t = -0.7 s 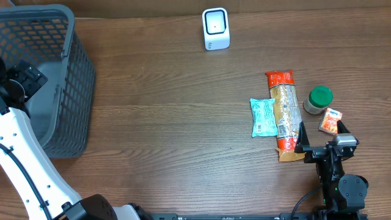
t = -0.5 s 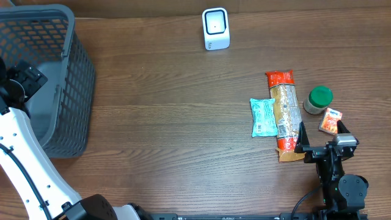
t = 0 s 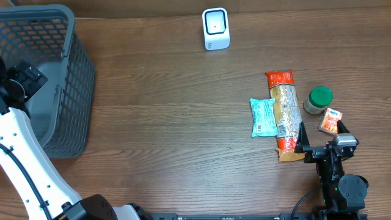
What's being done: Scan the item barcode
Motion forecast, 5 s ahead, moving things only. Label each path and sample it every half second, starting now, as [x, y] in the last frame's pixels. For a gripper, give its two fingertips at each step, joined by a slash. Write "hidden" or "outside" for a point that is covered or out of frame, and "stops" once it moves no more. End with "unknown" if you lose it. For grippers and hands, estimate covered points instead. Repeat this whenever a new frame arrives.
robot's left gripper: [5, 104]/[32, 76] [57, 71]/[90, 53] [55, 70]/[97, 52] [51, 125]/[94, 107] [66, 140]/[98, 120] [75, 127]/[105, 120] [97, 128]/[121, 119] [108, 137]/[133, 125] [111, 133]/[142, 127] stops

